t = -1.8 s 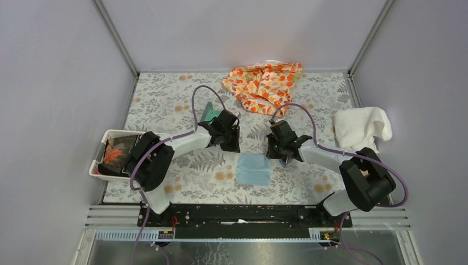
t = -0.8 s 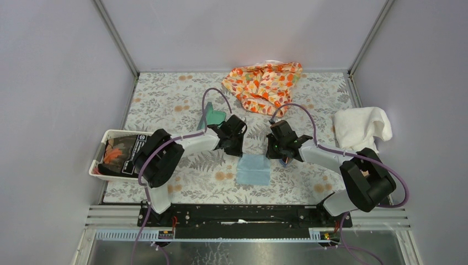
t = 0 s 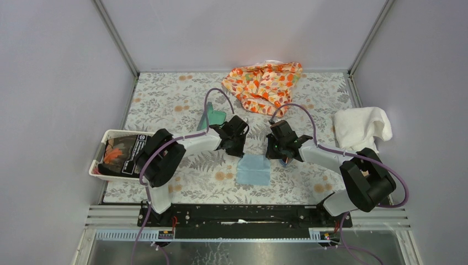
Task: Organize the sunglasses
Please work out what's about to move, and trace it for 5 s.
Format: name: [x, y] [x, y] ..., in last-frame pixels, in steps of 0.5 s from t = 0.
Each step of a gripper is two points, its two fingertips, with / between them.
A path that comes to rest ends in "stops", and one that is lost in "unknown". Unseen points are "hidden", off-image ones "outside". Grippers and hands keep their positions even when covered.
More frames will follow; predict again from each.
robot's left gripper: [242, 156]/[242, 156] [243, 153]/[243, 153] [240, 159]/[240, 159] [240, 163]/[240, 163] [240, 165]/[240, 165] [240, 167]/[240, 167] [237, 159]/[242, 160] [237, 159]/[242, 159] [238, 160]/[243, 160] [236, 159]/[241, 159] [228, 154]/[233, 154]
robot's right gripper: [267, 156]/[267, 156] [267, 156]/[267, 156] [268, 160]/[268, 160] [267, 168]/[267, 168] [266, 173]/[266, 173] [266, 174]/[266, 174] [263, 169]/[266, 169] [255, 173]/[257, 173] [254, 180]/[256, 179] [248, 173]/[252, 173] [235, 176]/[238, 176]

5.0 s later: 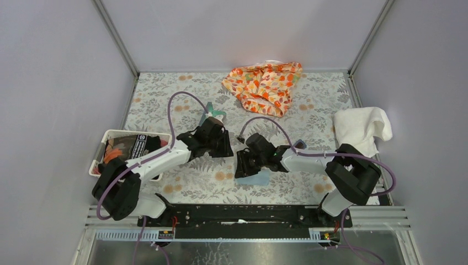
light blue cleaning cloth: [252, 176] [252, 176] [252, 176] [252, 176] [252, 176] [252, 176] [252, 176] [252, 176] [252, 176] [246, 163] [231, 143]
green glasses case: [212, 120] [212, 120] [213, 125] [216, 129] [219, 132] stops
robot's left gripper: [228, 154]/[233, 154] [226, 145]/[232, 144] [220, 117]/[228, 115] [221, 122]/[229, 121] [231, 138]/[239, 140] [232, 140]/[244, 141] [230, 175]/[241, 174] [238, 175]/[244, 175] [240, 176]/[240, 176] [240, 170]/[240, 170] [220, 139]/[220, 139]
robot's right gripper: [235, 176]/[239, 175] [258, 152]/[262, 152] [265, 154]/[269, 154] [265, 155]/[269, 155] [264, 155]/[268, 155] [270, 171]/[276, 172] [264, 177]/[270, 178] [264, 176]/[270, 177] [264, 175]/[266, 175] [262, 169]/[262, 169] [240, 137]/[240, 137]

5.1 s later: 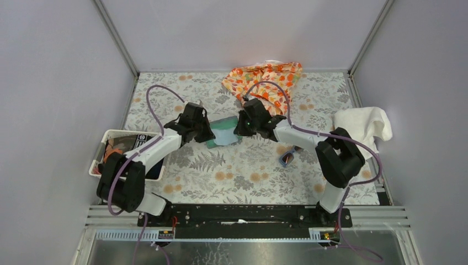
light blue cleaning cloth: [225, 136] [224, 137] [223, 137] [224, 138] [224, 138] [224, 138] [224, 138] [224, 138] [225, 139] [230, 144] [233, 147]
green glasses case: [222, 132] [222, 132] [222, 132] [222, 132] [222, 132] [222, 132] [222, 132] [222, 132] [224, 135] [227, 141] [231, 145]
robot's left gripper: [215, 137]/[215, 137] [210, 141]/[210, 141] [212, 140]/[212, 140] [211, 140]/[212, 139] [205, 136]/[213, 134] [201, 131]/[212, 129] [198, 110]/[212, 107] [189, 117]/[201, 113] [196, 133]/[207, 129] [205, 144]/[216, 141] [208, 149]/[220, 146]
robot's right gripper: [235, 132]/[235, 132] [232, 130]/[232, 130] [234, 131]/[234, 131] [236, 135]/[236, 135] [234, 129]/[243, 130] [279, 137]/[295, 144] [288, 149]/[300, 161] [289, 148]/[294, 154] [291, 150]/[294, 152] [289, 152]/[290, 152] [294, 154]/[302, 158]

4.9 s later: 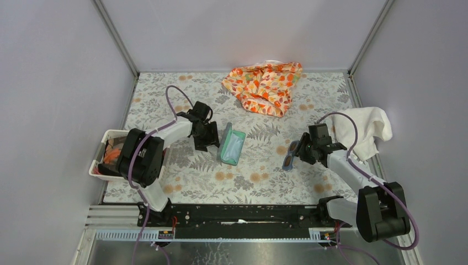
blue-framed sunglasses: [291, 156] [291, 156] [292, 156] [297, 156] [298, 156] [290, 153] [267, 151] [266, 150] [273, 149] stops
robot's right gripper: [293, 154]/[301, 158] [291, 151]/[298, 155] [293, 157]/[299, 159] [298, 159]/[304, 162] [300, 156]/[302, 157] [292, 153]/[292, 153] [267, 152]/[267, 152] [268, 152]/[268, 152] [277, 158]/[278, 158] [278, 150]/[284, 153] [273, 147]/[281, 152]

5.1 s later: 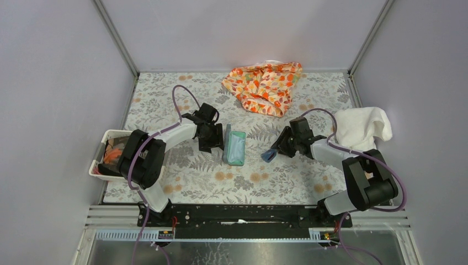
blue-framed sunglasses: [276, 149] [281, 147] [287, 144] [290, 149] stops
robot's right gripper: [272, 146]/[279, 151] [274, 147]/[275, 147] [282, 139]/[282, 139] [290, 149]/[290, 149] [286, 151]/[288, 151] [277, 152]/[281, 151] [282, 145]/[289, 144] [284, 146]/[294, 146] [283, 148]/[295, 149] [283, 150]/[293, 151] [284, 150]/[290, 151]

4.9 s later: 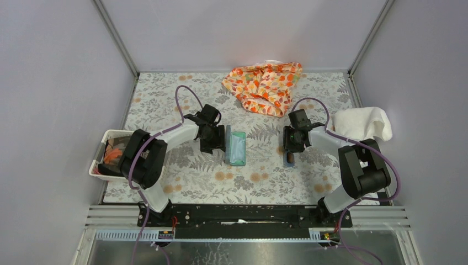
blue-framed sunglasses: [289, 152] [288, 152] [288, 152] [288, 152] [288, 152] [288, 151] [285, 151] [282, 149] [250, 147] [241, 149] [239, 150]
robot's right gripper: [283, 150]/[290, 151] [284, 150]/[290, 150] [283, 150]/[289, 151] [282, 149]/[291, 151] [280, 145]/[289, 145] [283, 150]/[290, 149] [286, 147]/[287, 147] [285, 147]/[286, 146] [250, 142]/[251, 142] [244, 145]/[245, 145] [242, 146]/[243, 146]

